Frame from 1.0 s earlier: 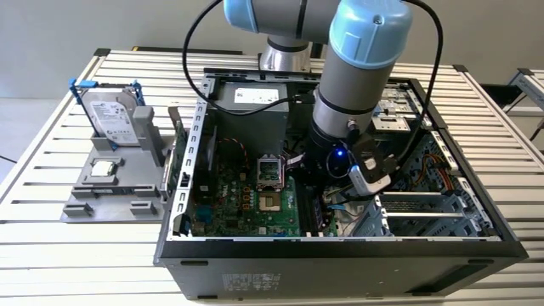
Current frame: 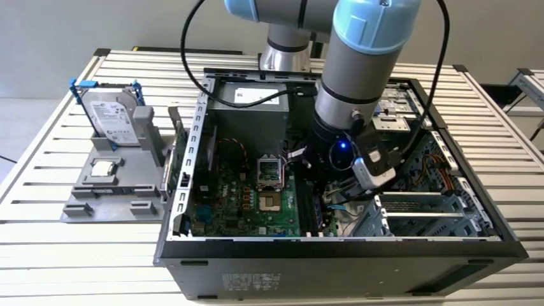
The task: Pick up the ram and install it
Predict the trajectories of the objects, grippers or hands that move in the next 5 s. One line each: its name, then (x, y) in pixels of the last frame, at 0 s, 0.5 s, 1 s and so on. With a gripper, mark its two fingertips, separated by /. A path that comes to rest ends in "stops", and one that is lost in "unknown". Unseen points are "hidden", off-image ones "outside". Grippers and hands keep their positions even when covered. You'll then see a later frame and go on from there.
gripper: (342, 186)/(295, 186) (343, 184)/(296, 184) (345, 181)/(297, 180) (345, 180)/(297, 179) (320, 184)/(320, 184) stops

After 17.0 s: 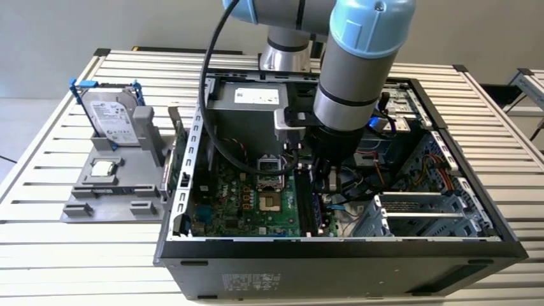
gripper: (317, 191)/(317, 191) (317, 191)/(317, 191) (318, 187)/(318, 187) (320, 183)/(320, 183) (322, 178)/(322, 178) (323, 173)/(323, 173) (324, 170)/(324, 170) (325, 167)/(325, 167) (326, 165)/(326, 165) (327, 162)/(327, 162) (328, 158)/(328, 158)

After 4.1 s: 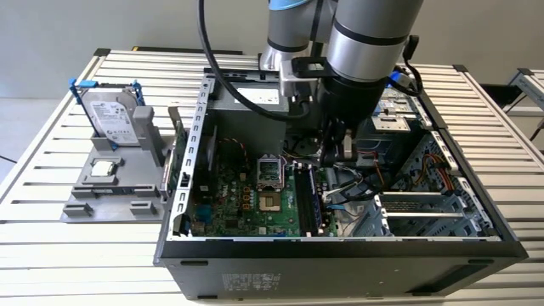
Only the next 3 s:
gripper: (326, 164)/(326, 164) (327, 161)/(327, 161) (329, 158)/(329, 158) (330, 155)/(330, 155) (331, 152)/(331, 152) stops

